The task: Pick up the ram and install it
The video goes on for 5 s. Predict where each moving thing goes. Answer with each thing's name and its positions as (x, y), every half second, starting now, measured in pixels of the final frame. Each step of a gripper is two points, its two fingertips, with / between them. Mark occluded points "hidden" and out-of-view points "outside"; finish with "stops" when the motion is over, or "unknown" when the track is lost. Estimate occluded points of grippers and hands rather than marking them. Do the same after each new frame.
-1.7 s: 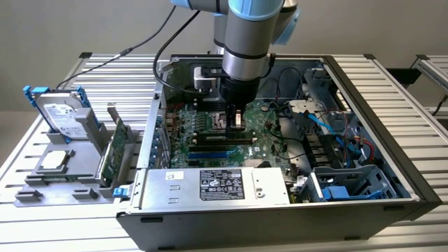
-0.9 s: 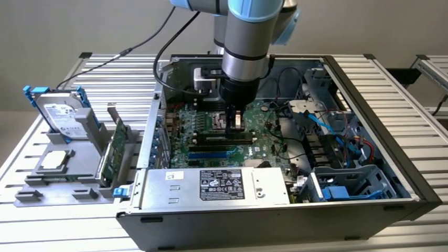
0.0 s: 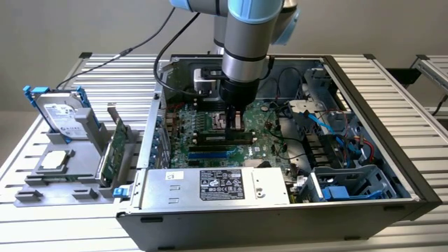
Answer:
gripper: (229, 135)/(229, 137) (229, 131)/(230, 140) (228, 129)/(230, 140) (227, 127)/(229, 138) (227, 125)/(229, 135) (227, 128)/(228, 132) (228, 130)/(228, 130) stops

